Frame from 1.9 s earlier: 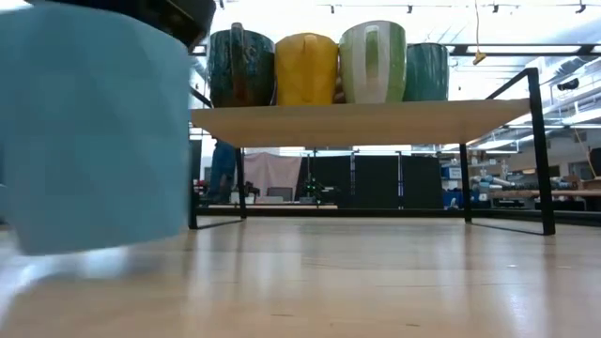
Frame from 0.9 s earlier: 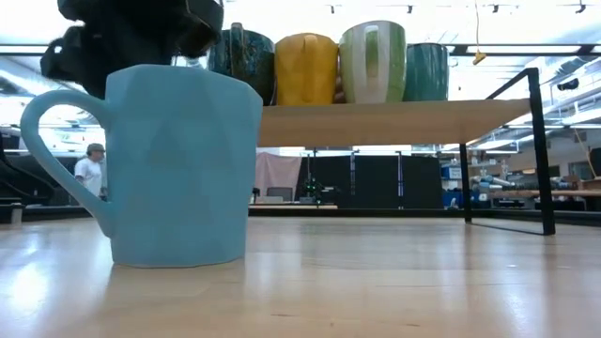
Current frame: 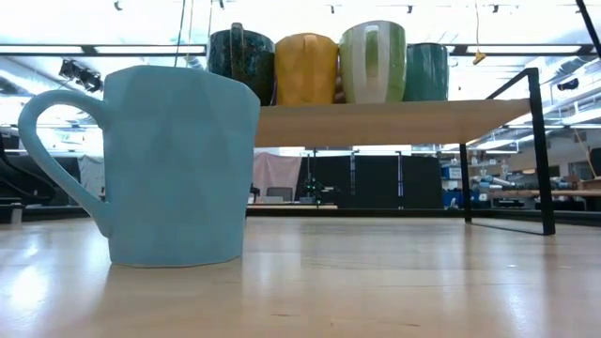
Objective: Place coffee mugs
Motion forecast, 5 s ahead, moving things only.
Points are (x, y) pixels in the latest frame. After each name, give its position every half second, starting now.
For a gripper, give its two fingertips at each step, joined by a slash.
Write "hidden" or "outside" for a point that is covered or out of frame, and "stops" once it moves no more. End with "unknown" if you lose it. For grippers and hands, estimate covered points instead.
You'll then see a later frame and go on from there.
light blue faceted mug: (160, 166) (162, 165) (164, 163) (205, 154) (358, 41) (453, 3) (473, 16) (466, 42) (456, 64) stops
right gripper: outside outside (197, 106)/(203, 109) (233, 103)/(238, 106) outside outside outside outside (491, 48)/(483, 46) (486, 40)/(475, 39) outside

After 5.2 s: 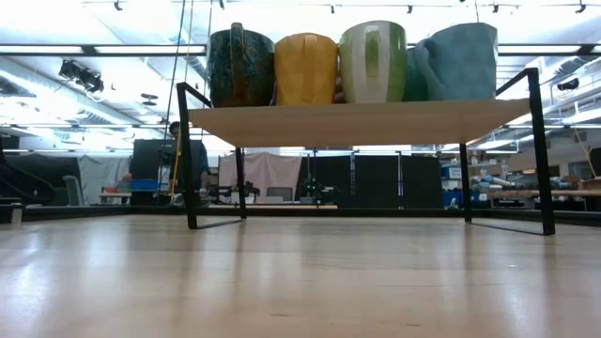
right gripper: outside outside outside (543, 7)/(538, 1) (531, 23)/(526, 19) (515, 42)/(511, 38) (499, 52)/(495, 48) (492, 54)/(488, 51) (490, 53)/(486, 50) (486, 53)/(483, 51) (479, 46)/(475, 42)

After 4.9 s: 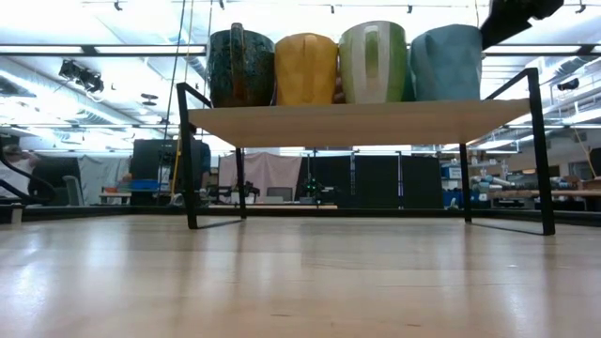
right gripper: (481, 50)/(477, 46) (473, 29)/(469, 25) outside outside (407, 21)/(434, 13) (410, 33)/(438, 28) (416, 40)/(444, 36) (416, 41)/(443, 37) (439, 40)/(466, 35) (454, 32)/(482, 25) outside

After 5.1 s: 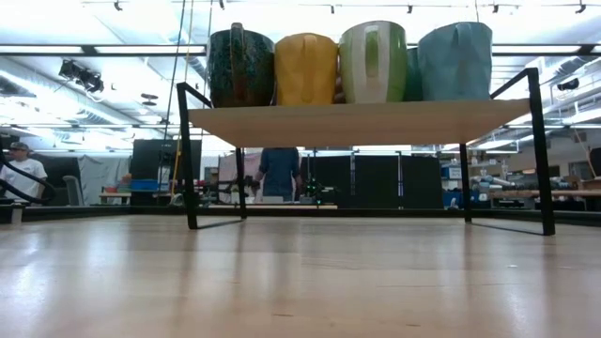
left gripper: outside outside outside (149, 9)/(148, 5) (161, 36)/(160, 32) (171, 64)/(170, 59) (171, 69)/(170, 63) (171, 75)/(171, 68) stops
right gripper: outside outside outside (495, 0)/(494, 0) (485, 13)/(485, 9) (482, 14)/(483, 9) (480, 18)/(481, 13) (479, 21)/(479, 17) stops

